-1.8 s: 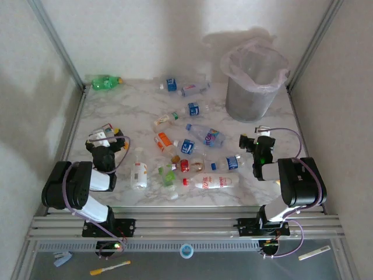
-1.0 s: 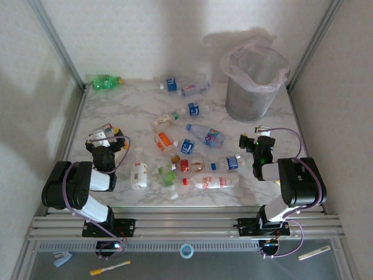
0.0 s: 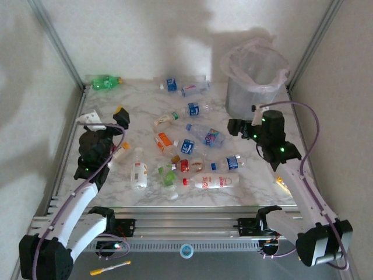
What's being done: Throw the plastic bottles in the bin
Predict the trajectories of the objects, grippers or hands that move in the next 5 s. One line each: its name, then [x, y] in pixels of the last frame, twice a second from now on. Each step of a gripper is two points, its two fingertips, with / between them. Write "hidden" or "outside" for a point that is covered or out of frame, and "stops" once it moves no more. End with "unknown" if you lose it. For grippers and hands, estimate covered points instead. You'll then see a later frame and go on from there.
bluish bottle with colourful label: [206, 135] [206, 135] [206, 133] [206, 131] [211, 119] [218, 99] [246, 69] [271, 46] hidden hidden hidden
robot's left gripper: [99, 112]/[120, 107] [136, 130]/[153, 128] [135, 135]/[153, 132] [134, 134]/[151, 130] [132, 133]/[150, 129] [131, 132]/[149, 128] [128, 127]/[146, 123] [127, 127]/[145, 123] [128, 129]/[146, 124] stops
robot's right gripper: [232, 121]/[252, 123] [214, 144]/[233, 139] [205, 134]/[221, 127] [202, 135]/[216, 129] [206, 139]/[212, 137] [209, 122]/[215, 120] [245, 70]/[254, 68] [262, 55]/[269, 55] [253, 70]/[273, 75] [282, 58]/[304, 68] [275, 86]/[293, 99]

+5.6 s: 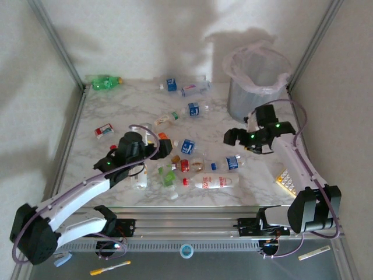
clear bottle with blue label and blue cap: [229, 163] [229, 163] [229, 163] [230, 160] [233, 137] [239, 115] [249, 94] [258, 74] hidden hidden hidden
robot's left gripper: [151, 142]/[169, 141] [162, 146]/[180, 147] [160, 142]/[179, 144] [156, 140]/[175, 142] [155, 140]/[174, 141] [155, 139]/[174, 140] [155, 138]/[175, 139] [155, 138]/[175, 138] [157, 139]/[176, 139] [158, 142]/[177, 142] [157, 153]/[175, 147]
robot's right gripper: [226, 142]/[244, 148] [224, 168]/[243, 172] [224, 161]/[241, 171] [222, 154]/[236, 163] [226, 139]/[234, 144] [231, 95]/[239, 98] [265, 50]/[274, 53] [261, 54]/[274, 60] [260, 54]/[281, 61] [222, 120]/[239, 123] [217, 132]/[235, 134]

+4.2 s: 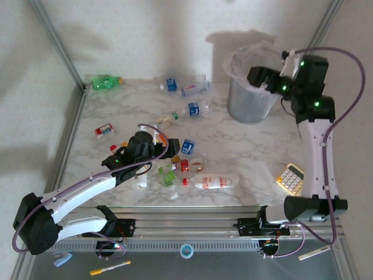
bottle with orange label: [167, 146] [167, 146] [166, 146] [166, 144] [165, 142] [167, 131] [175, 120] [195, 129] [202, 133] [203, 134] [214, 119]
robot's left gripper: [158, 141]/[177, 141] [159, 145]/[178, 142] [158, 153]/[175, 147] [157, 155]/[173, 150] [160, 153]/[169, 150] [160, 139]/[170, 138] [172, 128]/[181, 130] [192, 135]/[199, 140] [200, 141]/[207, 147] [201, 140]/[208, 146] [192, 130]/[207, 141]
robot's right gripper: [250, 73]/[269, 78] [218, 130]/[236, 132] [218, 134]/[235, 136] [218, 136]/[236, 137] [218, 136]/[236, 138] [215, 133]/[231, 135] [205, 124]/[214, 122] [199, 128]/[208, 124] [197, 129]/[204, 127] [198, 129]/[203, 127] [202, 123]/[209, 121]

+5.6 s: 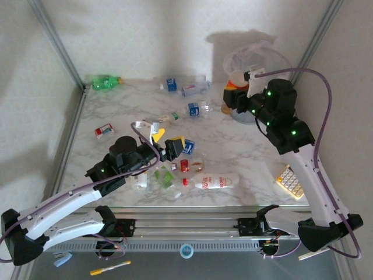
bottle with orange label: [234, 91] [267, 54] [269, 46] hidden hidden hidden hidden hidden hidden hidden hidden
clear bottle with green label: [167, 180] [167, 180] [167, 180] [167, 180] [167, 180] [167, 180] [167, 180] [164, 180] [163, 180] [172, 161] [189, 140]
robot's left gripper: [165, 129]/[182, 137] [154, 132]/[173, 137] [154, 135]/[172, 138] [154, 144]/[172, 143] [155, 162]/[173, 159] [161, 184]/[180, 181] [158, 190]/[178, 187] [161, 190]/[171, 189] [160, 190]/[169, 189] [171, 171]/[179, 172] [187, 150]/[195, 154]
robot's right gripper: [226, 88]/[239, 84] [260, 48]/[278, 45] [266, 28]/[286, 28] [252, 56]/[273, 59] [248, 75]/[268, 78] [233, 103]/[252, 104] [231, 109]/[250, 110] [230, 111]/[249, 112] [229, 112]/[248, 112] [223, 117]/[239, 118] [208, 128]/[219, 128]

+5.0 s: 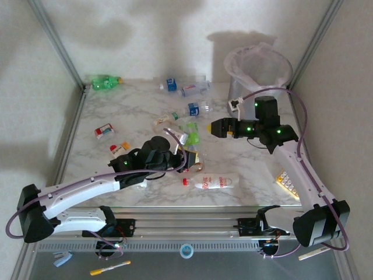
clear bottle with green label: [191, 139] [200, 140] [204, 142] [205, 141] [225, 105] [263, 62] hidden hidden hidden hidden hidden
robot's left gripper: [188, 150]/[195, 153] [197, 152]/[204, 156] [201, 152]/[207, 157] [199, 150]/[210, 159] [185, 150]/[202, 159] [171, 148]/[190, 152] [166, 149]/[185, 151] [154, 156]/[175, 154] [128, 171]/[149, 162] [126, 178]/[147, 171] [129, 179]/[148, 173]
robot's right gripper: [208, 128]/[218, 128] [200, 135]/[209, 133] [199, 136]/[206, 134] [200, 135]/[204, 135] [213, 106]/[222, 104] [251, 58]/[264, 57] [272, 34]/[285, 35] [250, 46]/[270, 49] [247, 54]/[270, 57] [229, 80]/[249, 80] [224, 90]/[244, 90]

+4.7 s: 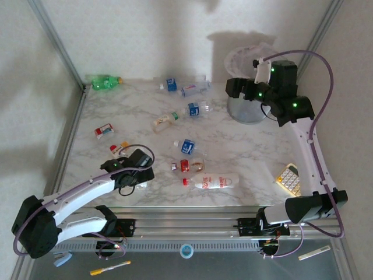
bottle with white label and white cap: [139, 171] [141, 170] [152, 160] [176, 147] [189, 143] [192, 141] [193, 141] [195, 138] [216, 113] [260, 67] [269, 49]
robot's left gripper: [127, 179]/[147, 173] [132, 181]/[147, 176] [144, 173]/[157, 170] [172, 153]/[183, 156] [182, 149]/[194, 154] [184, 146]/[195, 152] [185, 146]/[197, 152] [183, 145]/[199, 153] [172, 147]/[192, 154] [169, 151]/[188, 156] [167, 151]/[186, 154]
robot's right gripper: [228, 84]/[249, 84] [224, 92]/[244, 91] [221, 99]/[239, 98] [209, 109]/[220, 109] [196, 121]/[205, 120] [191, 131]/[198, 129] [190, 133]/[196, 131] [190, 134]/[195, 132] [207, 110]/[219, 106] [253, 64]/[271, 62] [265, 31]/[285, 33]

